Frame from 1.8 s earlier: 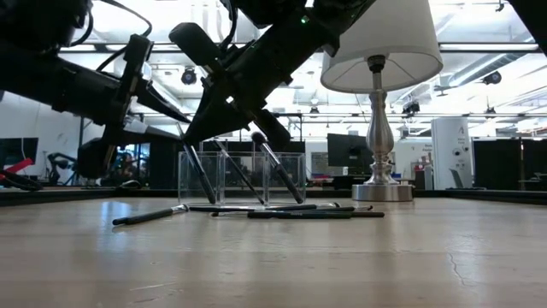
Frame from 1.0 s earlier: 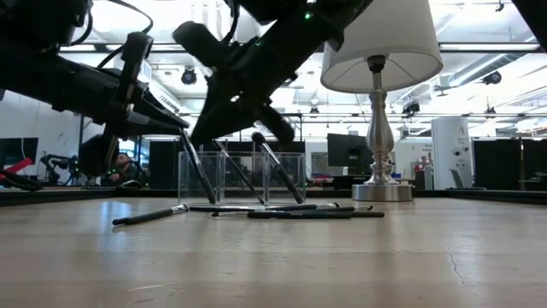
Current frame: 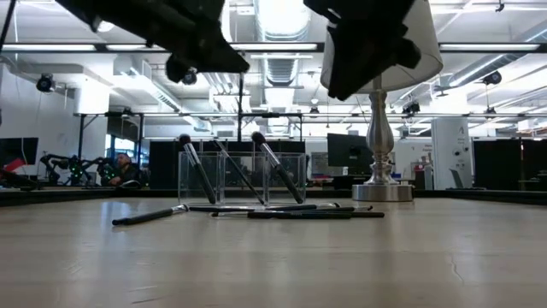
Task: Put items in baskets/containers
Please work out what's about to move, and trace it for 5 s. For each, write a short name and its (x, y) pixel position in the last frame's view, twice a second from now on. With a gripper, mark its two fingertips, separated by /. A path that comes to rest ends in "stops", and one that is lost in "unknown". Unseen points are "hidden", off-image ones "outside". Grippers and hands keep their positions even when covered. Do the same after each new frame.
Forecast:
thin black angled makeup brush: (241, 100) (241, 135) (251, 168) stops
thin black small-tipped makeup brush: (330, 209) (330, 209) (330, 209) (330, 209) (330, 209) (336, 209) (342, 209) (343, 209) (343, 208) (328, 176) (309, 132)
robot's left gripper: (245, 69)/(245, 69) (250, 109)/(251, 108) (245, 107)/(255, 100) (159, 123)/(168, 109) (135, 119)/(144, 101) (141, 115)/(151, 95) (141, 120)/(151, 102) (138, 127)/(150, 108) (154, 127)/(168, 110) (191, 119)/(202, 100) (222, 93)/(229, 67)
robot's right gripper: (333, 98)/(339, 100) (340, 102)/(346, 104) (341, 103)/(348, 106) (344, 125)/(347, 129) (368, 185)/(361, 183) (361, 210)/(355, 208) (362, 213)/(356, 211) (375, 227)/(371, 226) (363, 213)/(363, 213) (343, 185)/(343, 185) (329, 130)/(329, 130)

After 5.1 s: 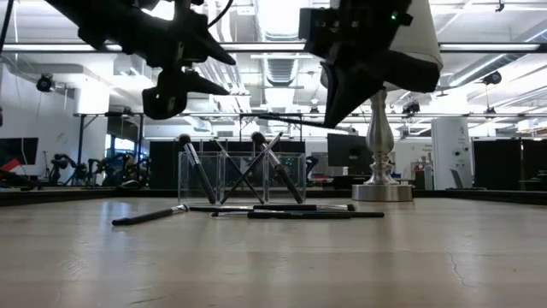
thin black small-tipped makeup brush: (305, 123) (289, 98) (272, 73) (263, 58) (256, 46) (250, 38) (246, 38) (244, 28) (243, 16) (241, 3) (239, 2)
robot's left gripper: (225, 91)/(232, 66) (221, 86)/(226, 58) (227, 72)/(231, 44) (237, 70)/(240, 40) (250, 64)/(253, 35) (247, 53)/(249, 22) (246, 41)/(246, 29) (253, 50)/(253, 49) (265, 74)/(266, 73) (253, 26)/(253, 25) (236, 15)/(235, 14)
robot's right gripper: (330, 126)/(330, 125) (308, 87)/(307, 86) (294, 75)/(294, 74) (287, 64)/(287, 64) (276, 44)/(276, 44) (264, 38)/(264, 38) (267, 46)/(266, 45) (268, 46)/(268, 45) (288, 35)/(294, 35) outside outside

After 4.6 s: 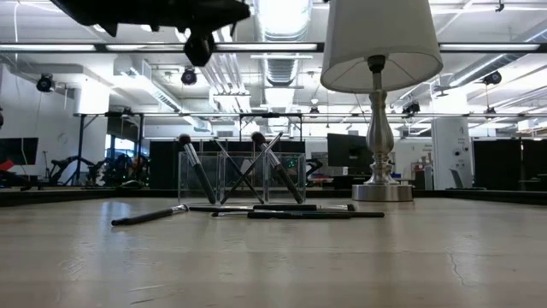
thin black small-tipped makeup brush: (241, 1) (238, 2) (235, 3) (235, 3) (235, 3) (235, 4) (236, 7) (236, 7) (237, 8) (238, 9) (240, 39)
robot's left gripper: (246, 13)/(246, 12) (234, 12)/(234, 10) (236, 18)/(236, 17) (237, 19)/(237, 18) (238, 20)/(237, 19) (239, 26)/(239, 25) (239, 25)/(239, 24) (239, 26)/(239, 25) (239, 27)/(239, 26) (239, 29)/(239, 28) (235, 48)/(235, 41)
robot's right gripper: outside outside outside outside outside outside outside/(245, 8) outside/(241, 6) (227, 4)/(233, 13) (235, 4)/(238, 9) (247, 18)/(248, 19)

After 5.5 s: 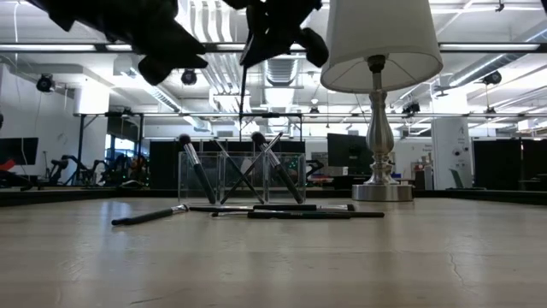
thin black small-tipped makeup brush: (243, 88) (246, 142) (237, 154) (230, 164) stops
long slim black makeup brush: (329, 215) (329, 215) (329, 215) (329, 215) (329, 215) (329, 215) (329, 215) (330, 215) (307, 199) (264, 163) (209, 98)
robot's left gripper: (204, 64)/(204, 53) (188, 52)/(189, 40) (170, 79)/(173, 68) (153, 91)/(154, 80) (117, 157)/(120, 143) (114, 156)/(117, 140) (121, 157)/(124, 142) (124, 157)/(128, 142) (127, 154)/(131, 139) (130, 152)/(132, 138) (166, 92)/(164, 77)
robot's right gripper: (243, 64)/(244, 65) (243, 106)/(244, 106) (235, 122)/(244, 124) (260, 102)/(272, 108) (341, 154)/(341, 152) (367, 200)/(359, 196) (360, 212)/(353, 210) (368, 230)/(364, 227) (362, 224)/(362, 224) (296, 172)/(296, 172) (233, 104)/(234, 104)

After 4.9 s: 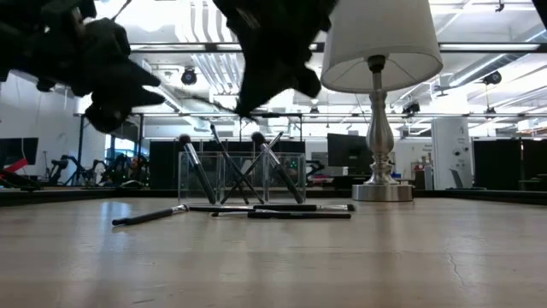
long slim black makeup brush: (214, 104) (189, 70) (174, 57) (175, 63) (184, 86) (194, 119) (198, 142) (195, 149) (192, 156) (190, 161) (190, 161)
robot's left gripper: (161, 97)/(159, 83) (174, 72)/(174, 56) (182, 68)/(182, 52) (185, 59)/(185, 58) (190, 75)/(190, 74) (203, 112)/(203, 111) (205, 115)/(207, 110) (187, 76)/(187, 65) (156, 85)/(157, 72) (156, 93)/(158, 82) (156, 94)/(159, 84)
robot's right gripper: (239, 115)/(240, 115) (210, 82)/(210, 82) (197, 71)/(198, 71) (199, 77)/(199, 77) (238, 91)/(245, 94) (244, 97)/(254, 101) (245, 100)/(255, 103) (325, 141)/(328, 140) (350, 195)/(346, 193) (326, 192)/(327, 192) (328, 209)/(327, 207)

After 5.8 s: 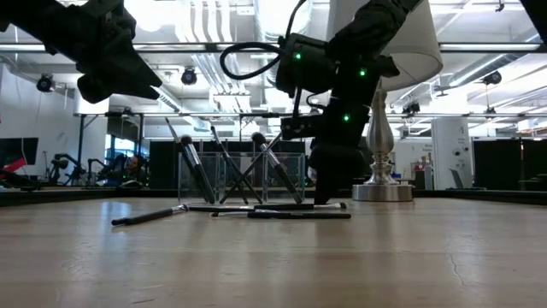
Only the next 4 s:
thick black brush with long silver ferrule: (300, 206) (307, 209) (310, 210) (311, 208) (311, 205) (305, 206) (309, 191) (311, 185) (311, 185)
robot's left gripper: (156, 94)/(159, 84) (156, 94)/(160, 84) (157, 94)/(160, 84) (156, 95)/(159, 84) (156, 95)/(159, 84) (156, 95)/(159, 84) (171, 81)/(165, 67) (213, 102)/(204, 92) (264, 144)/(257, 145)
robot's right gripper: (318, 209)/(318, 206) (325, 204)/(325, 202) (333, 175)/(335, 175) (341, 187)/(342, 187) (349, 204)/(349, 204) (339, 218)/(339, 218) (360, 230)/(360, 230) stops

